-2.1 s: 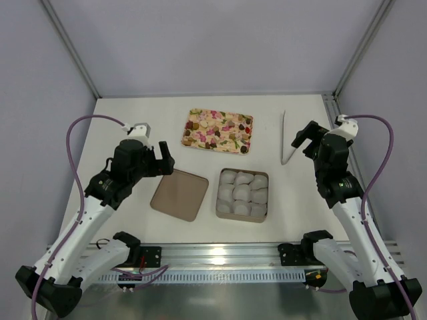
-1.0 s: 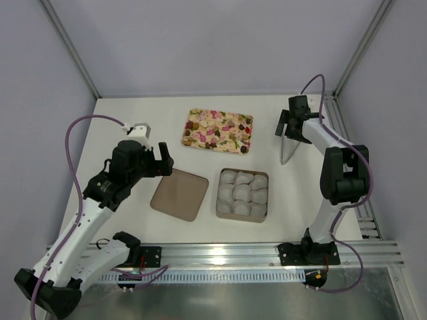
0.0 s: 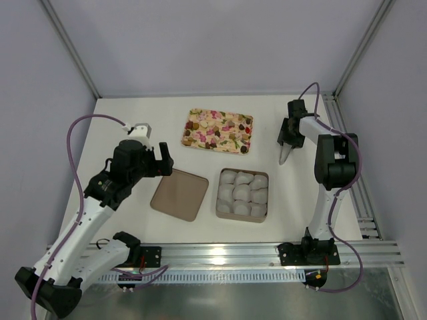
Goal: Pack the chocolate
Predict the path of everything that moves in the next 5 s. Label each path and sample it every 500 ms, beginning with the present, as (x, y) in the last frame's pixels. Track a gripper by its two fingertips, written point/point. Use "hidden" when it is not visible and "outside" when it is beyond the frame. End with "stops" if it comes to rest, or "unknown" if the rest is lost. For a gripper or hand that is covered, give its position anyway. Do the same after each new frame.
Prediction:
metal tongs: (288, 139) (288, 129) (274, 127) (252, 135) (233, 143) (229, 145) (229, 145) (236, 156) (245, 170) (249, 183) (247, 187)
cream square chocolate: (221, 140) (221, 140) (221, 140) (221, 140) (221, 140) (221, 140) (221, 140) (224, 148) (228, 158) (230, 171) (230, 178)
robot's right gripper: (282, 145)/(294, 148) (285, 133)/(295, 136) (271, 130)/(280, 132) (244, 141)/(251, 140) (227, 147)/(234, 146) (226, 150)/(234, 149) (226, 150)/(232, 149) (230, 145)/(235, 144) (246, 176)/(251, 175) (249, 188)/(254, 187) (248, 192)/(253, 191)

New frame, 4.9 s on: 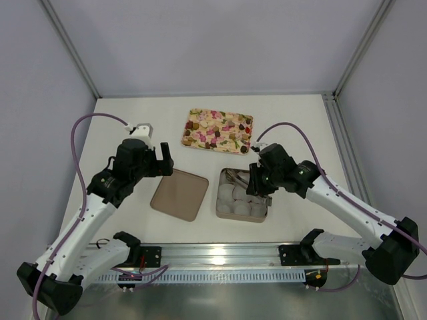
metal tongs: (248, 187) (247, 187) (238, 172) (226, 151) (220, 144) (220, 148) stops
robot's right gripper: (248, 192)/(253, 191) (247, 192)/(254, 191) (245, 183)/(253, 181) (225, 157)/(233, 155) (218, 150)/(227, 147) (218, 152)/(225, 150) stops

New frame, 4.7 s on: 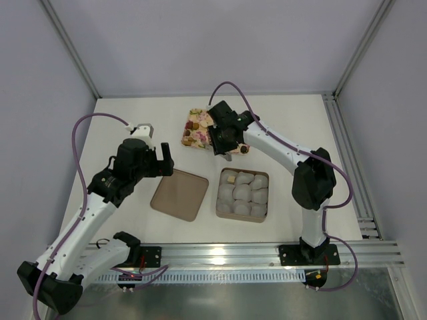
metal tongs: (219, 149) (220, 148) (221, 146) (229, 145) (250, 164) (261, 184) (261, 187) (258, 178) (248, 147) (245, 140) (245, 141)
brown rectangular chocolate: (209, 143) (210, 142) (210, 139) (216, 135) (233, 149) (243, 171) (243, 178) stops
robot's right gripper: (216, 154)/(223, 152) (218, 154)/(224, 152) (218, 151)/(223, 150) (223, 141)/(228, 140) (252, 168)/(257, 166) (262, 193)/(267, 192) (259, 193)/(267, 192) (257, 184)/(265, 182) (248, 151)/(256, 149) (244, 147)/(253, 145) (245, 147)/(253, 146)

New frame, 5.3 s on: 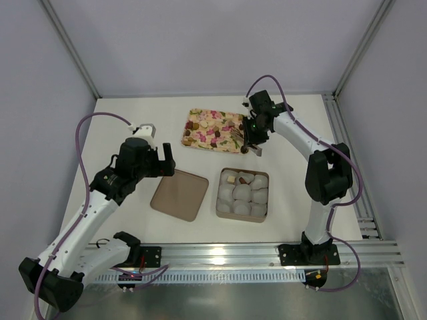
metal tongs: (246, 141) (247, 135) (261, 148) (277, 176) (279, 189) (278, 191) (276, 184) (264, 154) (254, 128) (252, 124) (250, 128)
caramel square chocolate: (234, 134) (233, 128) (244, 137) (258, 162) (260, 177) (259, 180) (256, 185) stops
robot's right gripper: (245, 147)/(251, 146) (247, 141)/(252, 140) (261, 151)/(267, 151) (277, 185)/(282, 185) (278, 194)/(283, 194) (277, 195)/(283, 195) (277, 196)/(284, 195) (265, 162)/(273, 161) (251, 132)/(260, 131) (250, 130)/(259, 128) (249, 134)/(255, 132)

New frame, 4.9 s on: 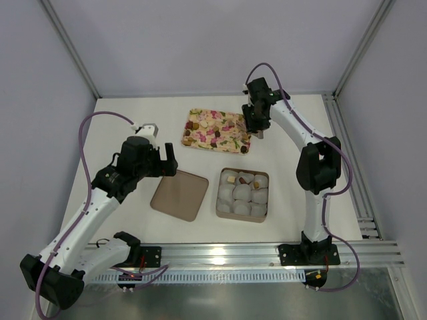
metal tongs: (250, 127) (250, 129) (248, 130) (257, 152) (256, 186) (250, 197) (248, 198) (249, 186) (257, 153) (245, 126) (243, 123)
dark round chocolate: (242, 127) (241, 124) (233, 124) (238, 140) (233, 175) (228, 186) (225, 193) (223, 196) stops
robot's right gripper: (248, 134)/(256, 132) (248, 134)/(254, 133) (248, 134)/(253, 134) (256, 154)/(261, 153) (257, 192)/(261, 191) (249, 202)/(254, 201) (246, 203)/(254, 201) (248, 192)/(255, 190) (257, 156)/(264, 155) (243, 129)/(252, 128) (240, 129)/(249, 128)

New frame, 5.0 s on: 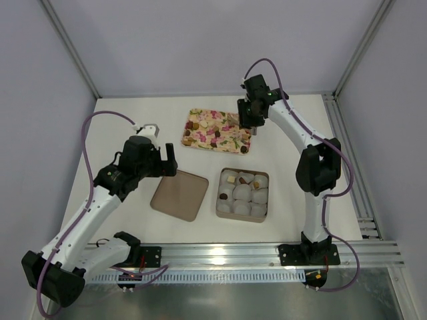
metal tongs: (243, 123) (242, 125) (242, 127) (243, 127) (243, 127) (245, 132) (251, 139) (260, 160) (266, 187) (266, 201) (264, 199)
small pale chocolate: (236, 122) (236, 122) (236, 122) (236, 122) (235, 123) (234, 127) (236, 131) (241, 148) (244, 175) (243, 191) (242, 192)
robot's right gripper: (240, 129)/(250, 128) (240, 132)/(248, 131) (240, 133)/(247, 133) (240, 133)/(246, 133) (240, 133)/(246, 133) (242, 136)/(248, 136) (248, 141)/(254, 141) (259, 163)/(265, 163) (269, 193)/(275, 192) (267, 206)/(273, 205) (264, 205)/(272, 204)

